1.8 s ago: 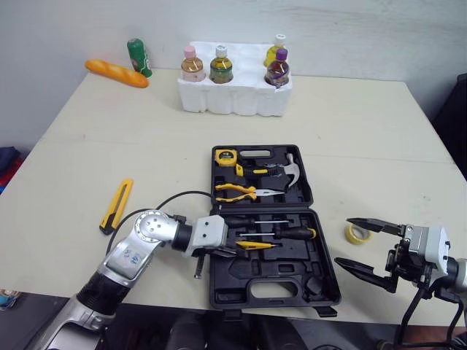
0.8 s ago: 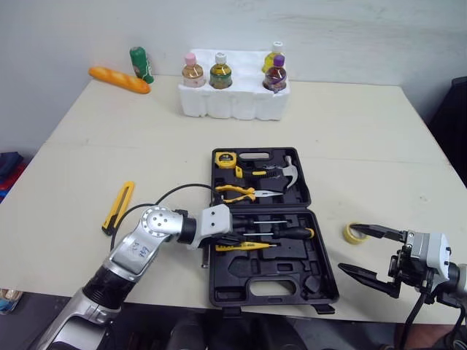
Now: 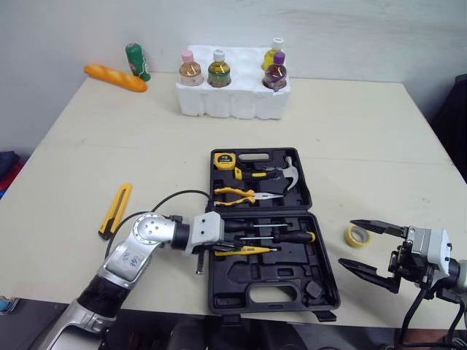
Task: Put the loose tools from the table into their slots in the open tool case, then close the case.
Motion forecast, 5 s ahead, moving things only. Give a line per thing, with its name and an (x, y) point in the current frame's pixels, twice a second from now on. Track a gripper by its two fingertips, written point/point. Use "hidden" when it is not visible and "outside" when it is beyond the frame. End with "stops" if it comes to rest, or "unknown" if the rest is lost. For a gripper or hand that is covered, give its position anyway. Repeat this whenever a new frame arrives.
yellow utility knife: (115, 211) (118, 209) (111, 212) (106, 214) (106, 214) (108, 213) (110, 211) (110, 211) (151, 191) (236, 194) (273, 248)
left gripper: (243, 244)/(242, 248) (206, 194)/(206, 198) (100, 202)/(102, 207) (21, 209)/(28, 213) (47, 205)/(70, 209) (75, 206)/(105, 211) (96, 214)/(123, 216) (103, 216)/(123, 216) (144, 195)/(154, 202) (223, 191)/(230, 211) (258, 239)/(261, 264)
right gripper: (350, 222)/(338, 260) (429, 206)/(404, 238) outside outside outside (396, 164)/(367, 194) (351, 163)/(331, 202) (344, 171)/(326, 212) (348, 181)/(334, 223) (369, 208)/(359, 252) (377, 233)/(368, 279)

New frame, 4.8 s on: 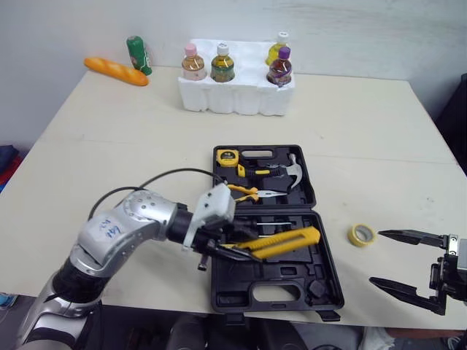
yellow utility knife: (274, 244) (271, 253) (268, 262) (267, 268) (268, 269) (268, 269) (264, 270) (267, 273) (267, 274) (264, 272) (263, 272)
left gripper: (259, 235)/(263, 261) (258, 246)/(259, 268) (256, 258)/(255, 275) (269, 244)/(264, 280) (284, 263)/(279, 280) (282, 270)/(279, 278) (273, 268)/(270, 272) (274, 255)/(270, 262) (217, 188)/(223, 216) (110, 178)/(136, 197) (123, 172)/(148, 192)
right gripper: (377, 233)/(369, 279) (378, 233)/(367, 278) (378, 233)/(366, 277) (381, 233)/(366, 276) (383, 237)/(368, 281) (384, 240)/(369, 283) (383, 243)/(368, 287) (402, 227)/(378, 262) (455, 202)/(435, 223) outside outside

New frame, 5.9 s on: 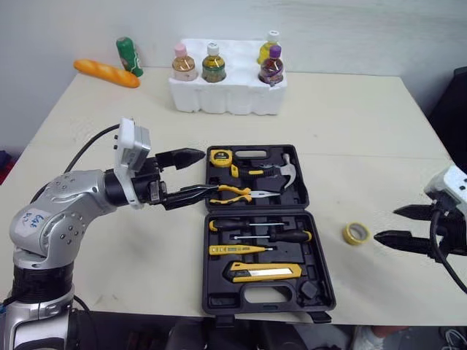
yellow tape roll: (356, 233) (356, 232) (356, 231) (357, 232) (360, 233) (362, 234) (351, 237) (336, 240) (323, 251) (315, 285) (311, 285)
left gripper: (205, 154)/(219, 187) (233, 187)/(239, 229) (249, 206)/(252, 253) (250, 206)/(255, 251) (254, 204)/(259, 250) (258, 202)/(263, 250) (257, 207)/(259, 257) (254, 213)/(254, 265) (246, 222)/(244, 274) (224, 239)/(220, 288) (235, 244)/(231, 292)
right gripper: (393, 211)/(374, 237) (375, 224)/(362, 254) (362, 231)/(353, 263) (359, 231)/(350, 262) (360, 232)/(352, 259) (361, 232)/(354, 257) (351, 236)/(345, 256) (338, 240)/(334, 256) (326, 251)/(324, 265) (318, 282)/(317, 300) (313, 281)/(313, 299)

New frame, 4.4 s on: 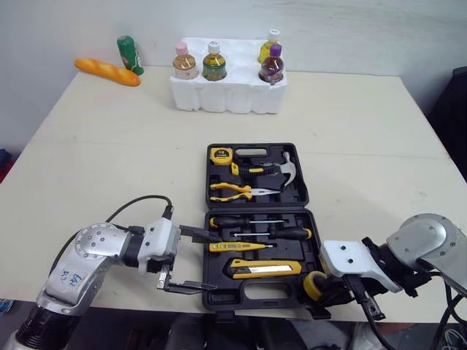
yellow tape roll: (316, 285) (312, 285) (310, 283) (312, 286) (313, 288) (311, 287) (308, 285) (307, 284) (314, 288) (310, 284) (305, 278)
left gripper: (222, 238)/(217, 287) (234, 244)/(231, 292) (236, 244)/(233, 292) (238, 246)/(235, 295) (240, 245)/(237, 295) (239, 243)/(236, 292) (233, 247)/(231, 296) (215, 227)/(212, 271) (169, 172)/(186, 197) (177, 184)/(189, 196) (196, 209)/(198, 212)
right gripper: (319, 282)/(317, 300) (314, 281)/(313, 300) (311, 279)/(312, 297) (319, 268)/(322, 286) (324, 261)/(327, 275) (309, 270)/(309, 276) (292, 282)/(292, 287) (291, 276)/(291, 281) (331, 194)/(329, 198) (326, 189)/(324, 193) (309, 204)/(307, 208)

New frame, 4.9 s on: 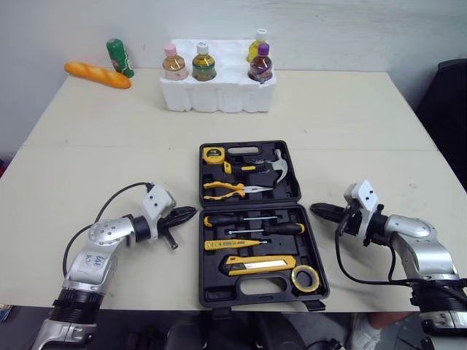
yellow voltage tester pen: (235, 244) (235, 244) (229, 241) (228, 250) (224, 247) (220, 248) stops
yellow utility knife: (258, 265) (257, 264) (247, 264) (248, 273) (243, 271) (238, 273) stops
yellow tape roll: (305, 279) (304, 277) (293, 286) (296, 293) (289, 293) (284, 297) (285, 296) (284, 295) stops
black plastic tool case: (257, 225) (255, 225) (251, 226) (251, 233) (246, 230) (243, 232) (244, 232) (242, 231) stops
left gripper: (195, 209)/(197, 211) (201, 209)/(203, 213) (202, 203)/(203, 208) (200, 211)/(200, 216) (191, 207)/(194, 214) (160, 201)/(172, 218) (161, 180)/(178, 191) (189, 179)/(196, 183) (199, 184)/(203, 189) (203, 185)/(207, 190) (205, 184)/(208, 190)
right gripper: (312, 205)/(309, 209) (298, 201)/(296, 206) (298, 209)/(297, 215) (297, 213)/(296, 218) (301, 214)/(299, 221) (328, 215)/(321, 227) (343, 195)/(326, 208) (305, 199)/(296, 207) (291, 199)/(286, 204) (286, 196)/(281, 201) (281, 192)/(277, 197)

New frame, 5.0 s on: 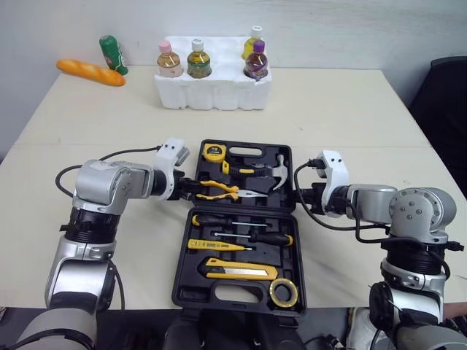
yellow voltage tester pen: (219, 246) (222, 232) (224, 215) (223, 219) (228, 222) hidden hidden hidden hidden hidden hidden
yellow utility knife: (237, 270) (241, 253) (242, 235) (240, 240) (248, 241) hidden hidden hidden hidden hidden hidden
yellow tape roll: (283, 292) (288, 272) (285, 253) (284, 258) (292, 260) hidden hidden hidden hidden hidden hidden
black plastic tool case: (242, 228) (245, 211) (249, 184) (252, 201) (257, 226) (257, 233) (260, 235) stops
left gripper: (205, 184)/(208, 190) (207, 174)/(211, 179) (199, 154)/(203, 159) (190, 171)/(195, 180) (167, 189)/(180, 210) (148, 188)/(162, 208) (188, 179)/(191, 183) (215, 175)/(217, 179) (211, 191)/(214, 195) (209, 202)/(211, 206) (211, 196)/(213, 200)
right gripper: (281, 192)/(277, 197) (283, 179)/(280, 184) (297, 163)/(294, 168) (309, 181)/(303, 188) (346, 197)/(328, 213) (373, 217)/(358, 233) (339, 259)/(337, 263) (320, 286)/(319, 290) (319, 252)/(318, 257) (323, 230)/(322, 235) (333, 251)/(332, 255)

